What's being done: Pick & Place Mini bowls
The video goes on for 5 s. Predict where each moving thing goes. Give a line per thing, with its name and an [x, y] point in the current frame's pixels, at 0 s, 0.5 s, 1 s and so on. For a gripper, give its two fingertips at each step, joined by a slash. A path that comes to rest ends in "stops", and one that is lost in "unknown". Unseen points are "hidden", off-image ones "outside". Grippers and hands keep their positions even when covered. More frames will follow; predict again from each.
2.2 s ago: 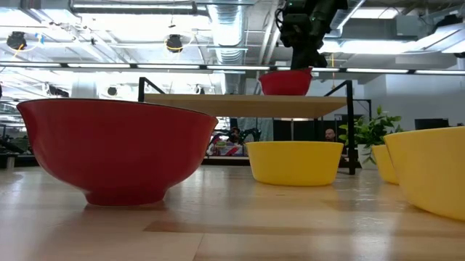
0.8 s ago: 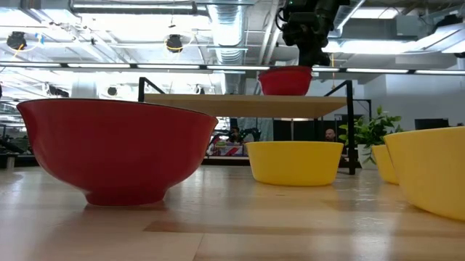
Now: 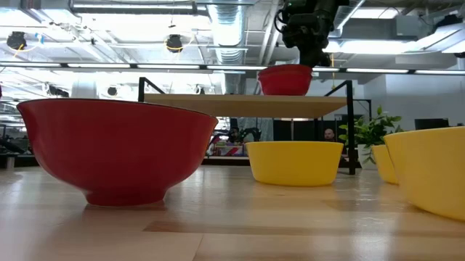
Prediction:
red bowl with patterned interior: [118, 149] [118, 149] [118, 149] [118, 149] [118, 149] [115, 148] [100, 142] [86, 136] [83, 103] [174, 15] [210, 0]
robot's left gripper: outside outside [162, 1]/outside [153, 63]/[150, 37] [119, 104]/[117, 77] [95, 127]/[102, 105] [79, 148]/[90, 126] [66, 169]/[77, 151] [67, 149]/[68, 148] [177, 25]/[177, 24] outside
robot's right gripper: [302, 76]/[302, 76] [305, 51]/[305, 51] [345, 0]/[345, 0] [362, 6]/[362, 6] [355, 16]/[355, 16] [357, 13]/[357, 13] [358, 13]/[358, 13] [357, 13]/[357, 13] [357, 12]/[357, 12] outside outside

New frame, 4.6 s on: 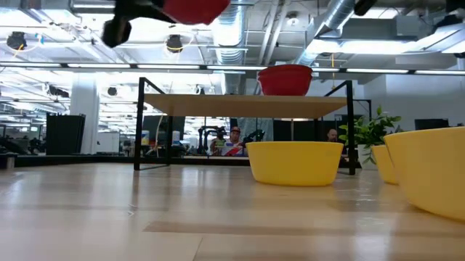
red bowl with patterned interior: [195, 0] [214, 0] [228, 0] [234, 0] [237, 0] [239, 0] [241, 0] [243, 0] [246, 0] [246, 1] [255, 6]
robot's left gripper: [183, 21]/[183, 20] outside outside [223, 4]/[223, 4] [223, 3]/[223, 3] outside outside outside outside outside outside
robot's right gripper: outside outside outside outside outside outside outside outside outside outside [272, 1]/[272, 1]

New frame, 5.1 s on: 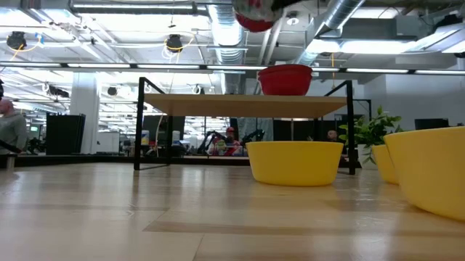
red bowl with patterned interior: [257, 7] [269, 28] [281, 48] [287, 58] [287, 65] [287, 71] stops
robot's right gripper: [274, 10]/[274, 10] [288, 39]/[288, 39] [296, 61]/[296, 61] [299, 64]/[299, 64] [297, 74]/[297, 74] [298, 76]/[298, 76] [297, 75]/[298, 76] [296, 74]/[299, 77] [297, 71]/[300, 74] [296, 66]/[299, 69] [297, 68]/[297, 68]

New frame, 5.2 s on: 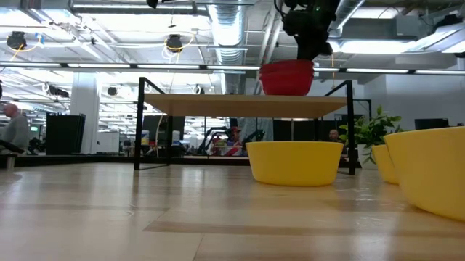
robot's right gripper: [298, 71]/[298, 71] [297, 72]/[297, 72] [300, 56]/[300, 56] [300, 66]/[300, 66] [303, 70]/[303, 70] [306, 72]/[306, 72] [306, 72]/[306, 72] [305, 71]/[305, 71] [303, 72]/[303, 72] [278, 52]/[278, 52] [259, 52]/[259, 52]

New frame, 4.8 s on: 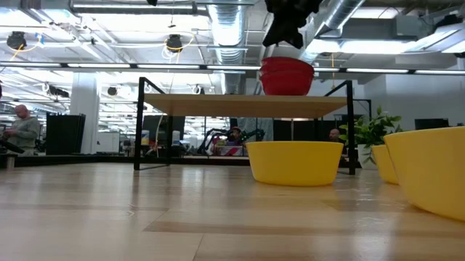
robot's left gripper: outside outside outside outside outside outside [200, 9]/outside [194, 9]/outside [186, 17]/[187, 4] stops
robot's right gripper: [266, 46]/[266, 46] [259, 61]/[259, 61] [257, 51]/[257, 51] [304, 48]/[304, 48] [313, 64]/[313, 64] [350, 36]/[350, 36] [439, 32]/[439, 32] outside [463, 119]/outside [464, 146]/outside [460, 160]/outside

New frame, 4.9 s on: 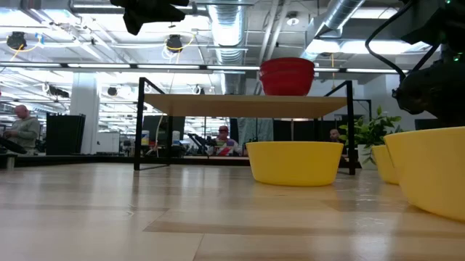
yellow bowl: [421, 165] [428, 159] [397, 85] [372, 35] [327, 17] hidden hidden hidden [218, 0] [215, 0] [212, 0]
robot's left gripper: [186, 17]/[187, 4] [186, 17]/[187, 3] [189, 10]/outside outside outside outside outside outside outside outside outside
robot's right gripper: [462, 159]/outside [464, 161]/[464, 161] [411, 102]/[411, 102] [386, 63]/[386, 63] [342, 50]/[342, 50] outside outside outside outside outside outside

